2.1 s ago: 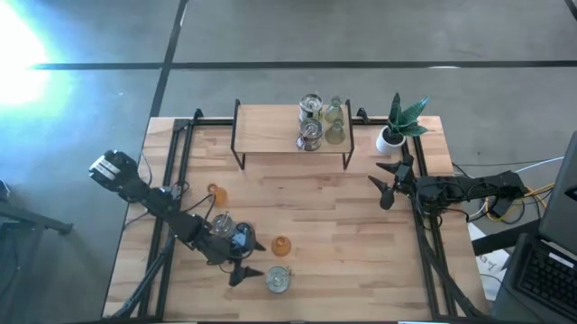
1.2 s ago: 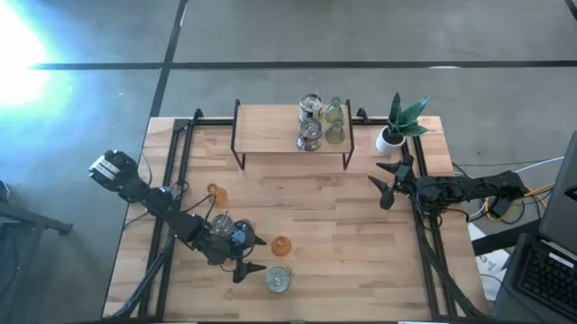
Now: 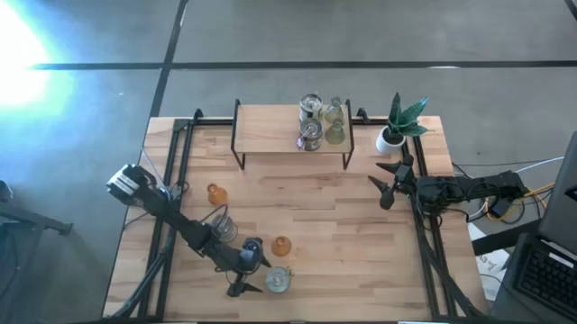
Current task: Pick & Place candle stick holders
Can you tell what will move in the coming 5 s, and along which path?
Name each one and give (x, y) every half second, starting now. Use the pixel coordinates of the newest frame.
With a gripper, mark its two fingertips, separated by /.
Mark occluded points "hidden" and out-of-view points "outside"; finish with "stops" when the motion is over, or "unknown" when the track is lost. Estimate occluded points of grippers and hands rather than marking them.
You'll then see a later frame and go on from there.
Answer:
glass jar with metal lid: (278, 280) (280, 283) (284, 284) (288, 285) (294, 284) (299, 283) stops
robot's left gripper: (273, 270)/(263, 293) (280, 273)/(271, 297) (283, 271)/(274, 296) (293, 276)/(285, 300) (299, 277)/(291, 302) (300, 274)/(295, 298) (302, 272)/(295, 297) (303, 274)/(295, 299) (307, 274)/(299, 300) stops

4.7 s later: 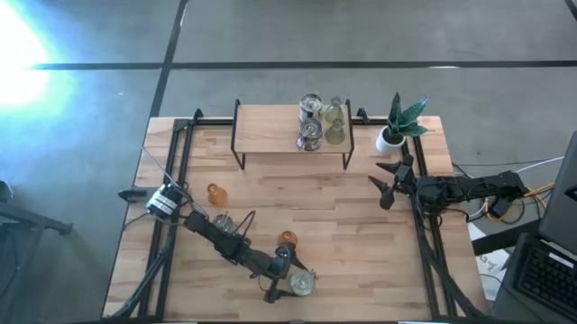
glass jar with metal lid: (303, 283) (303, 283) (304, 283) (304, 282) (302, 255) (295, 190) (287, 144) (283, 119) (284, 113) (282, 110) (281, 109)
robot's left gripper: (309, 273)/(300, 299) (315, 277)/(306, 303) (318, 279)/(309, 304) (317, 280)/(310, 302) (316, 253)/(312, 278) (304, 180)/(307, 203) (289, 130)/(295, 149) (284, 108)/(292, 123) (284, 102)/(294, 115) (281, 98)/(291, 111) (280, 97)/(291, 111)

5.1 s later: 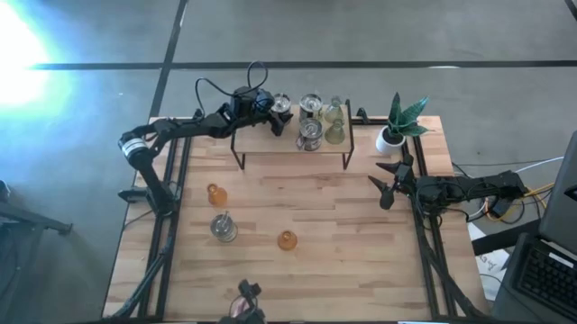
robot's left gripper: (280, 97)/(291, 111) (280, 97)/(291, 112) (281, 100)/(292, 116) (281, 100)/(292, 116) (276, 102)/(287, 118) (269, 103)/(281, 119) (252, 111)/(263, 129) (210, 142)/(226, 157) (203, 178)/(220, 189) (198, 210)/(215, 223) (198, 230)/(212, 248)

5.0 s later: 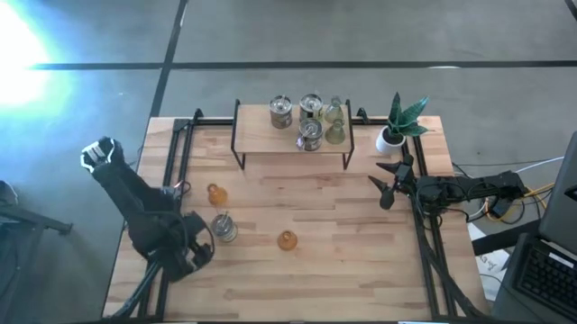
glass jar with metal lid: (224, 228) (224, 228) (224, 228) (226, 228) (227, 228) (227, 228) (227, 228) (227, 227) (231, 221) (237, 217) (248, 185)
robot's left gripper: (198, 230)/(212, 248) (205, 235)/(218, 252) (212, 234)/(224, 253) (217, 230)/(228, 250) (217, 229)/(228, 249) (221, 227)/(232, 247) (225, 224)/(235, 243) (230, 219)/(240, 239) (234, 214)/(245, 232) (241, 208)/(253, 224) (250, 178)/(265, 191)

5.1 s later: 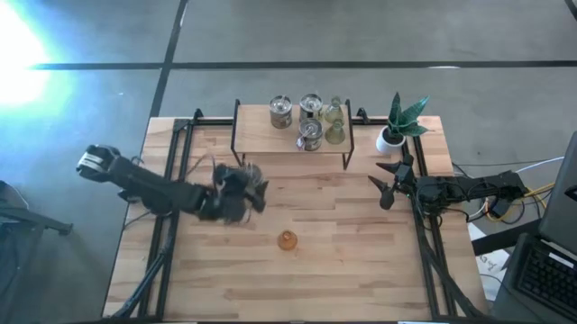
glass jar with metal lid: (251, 177) (265, 145) (275, 137) (280, 134) stops
robot's left gripper: (251, 167)/(267, 180) (265, 136)/(280, 148) (275, 128)/(290, 140) (279, 122)/(294, 134) (279, 119)/(294, 131) stops

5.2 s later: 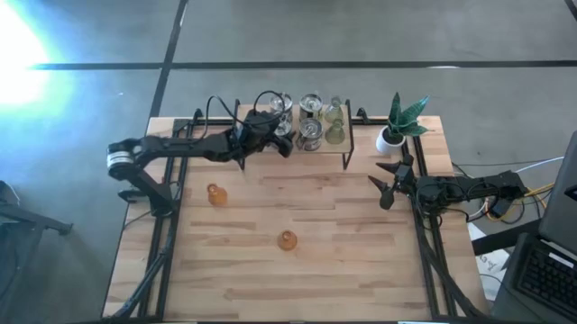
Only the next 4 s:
robot's left gripper: (278, 115)/(294, 129) (277, 109)/(294, 123) (274, 95)/(292, 112) (256, 131)/(257, 158) (258, 199)/(245, 222) (268, 214)/(262, 233) (276, 226)/(270, 246) (290, 229)/(284, 249) (299, 232)/(296, 249)

